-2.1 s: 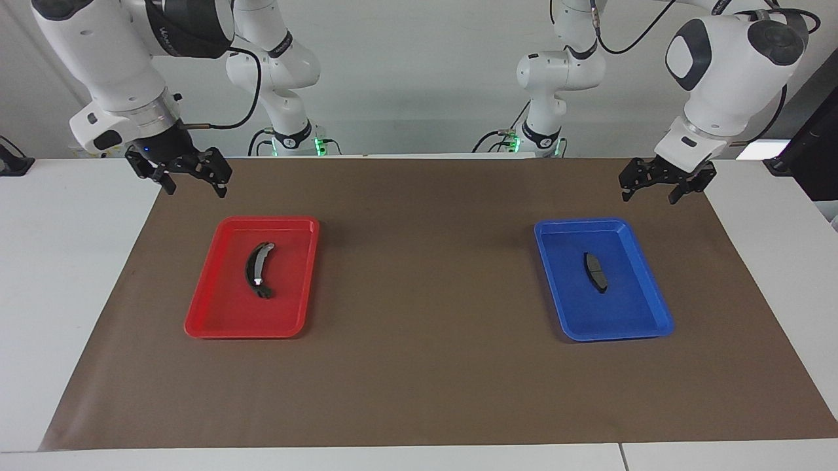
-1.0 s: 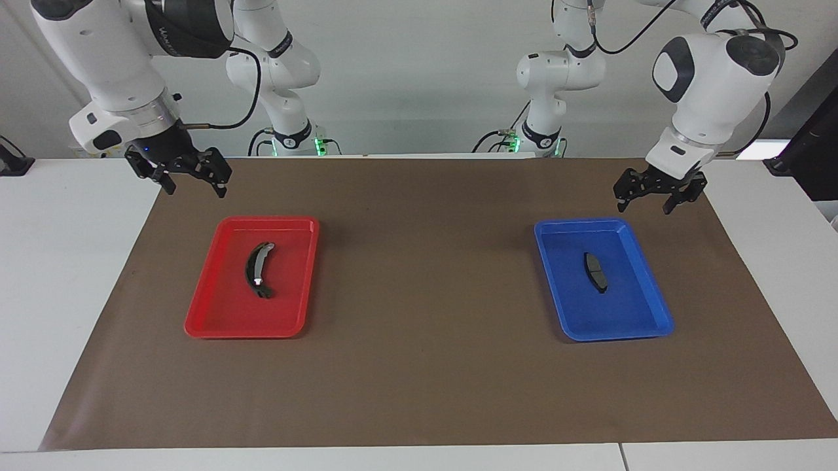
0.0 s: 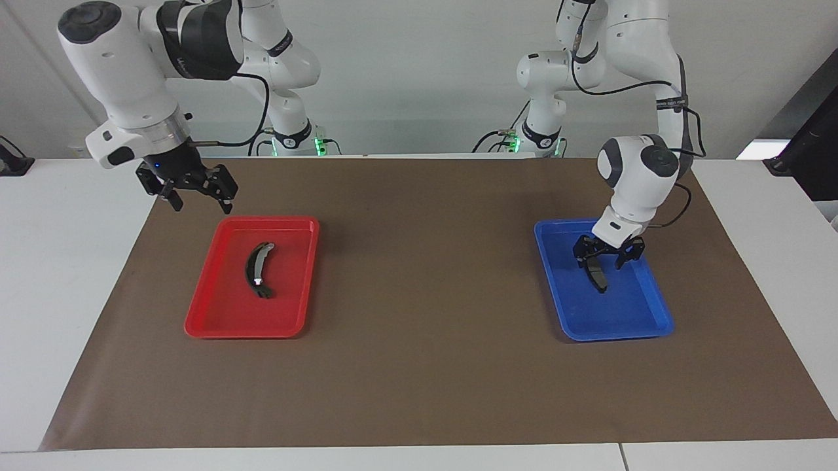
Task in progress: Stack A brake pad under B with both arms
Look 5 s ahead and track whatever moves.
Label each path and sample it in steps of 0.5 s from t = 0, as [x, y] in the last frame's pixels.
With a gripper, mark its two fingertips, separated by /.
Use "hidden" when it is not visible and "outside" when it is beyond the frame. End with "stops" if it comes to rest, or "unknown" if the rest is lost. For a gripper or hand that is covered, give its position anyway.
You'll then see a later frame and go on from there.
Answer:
curved black and grey brake shoe: [259, 270] [259, 270] [259, 270] [259, 270] [258, 269] [251, 261] [243, 252] [291, 246] [356, 253] [404, 265] [415, 271]
small dark flat brake pad: [596, 272] [596, 272] [583, 270] [548, 265] [477, 263] [427, 271] [420, 275] stops
robot's left gripper: [585, 265]/[619, 266] [582, 269]/[609, 270] [590, 270]/[605, 270] [560, 262]/[575, 262] [466, 257]/[481, 258] [413, 270]/[428, 271] [404, 270]/[433, 273] [460, 256]/[497, 256] [567, 231]/[607, 230] [625, 201]/[667, 199] [647, 183]/[690, 181]
robot's right gripper: [180, 207]/[226, 210] [221, 251]/[260, 248] [234, 266]/[270, 262] [238, 269]/[271, 265] [248, 270]/[264, 268] [241, 262]/[258, 261] [227, 248]/[246, 246] [273, 245]/[292, 243] [346, 243]/[364, 242] [392, 265]/[409, 264] [399, 272]/[415, 271]

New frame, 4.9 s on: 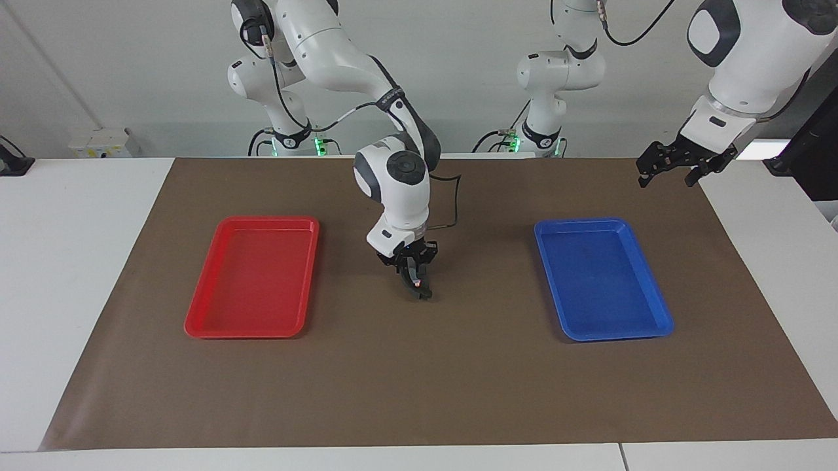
robot's right gripper: [399, 271]/[415, 271] [403, 272]/[419, 272] [402, 273]/[418, 272] [399, 272]/[422, 271] [390, 269]/[425, 269] [291, 261]/[331, 266] [219, 225]/[261, 232] [171, 175]/[215, 181] [164, 175]/[210, 181] [168, 171]/[215, 176] [167, 172]/[215, 175]

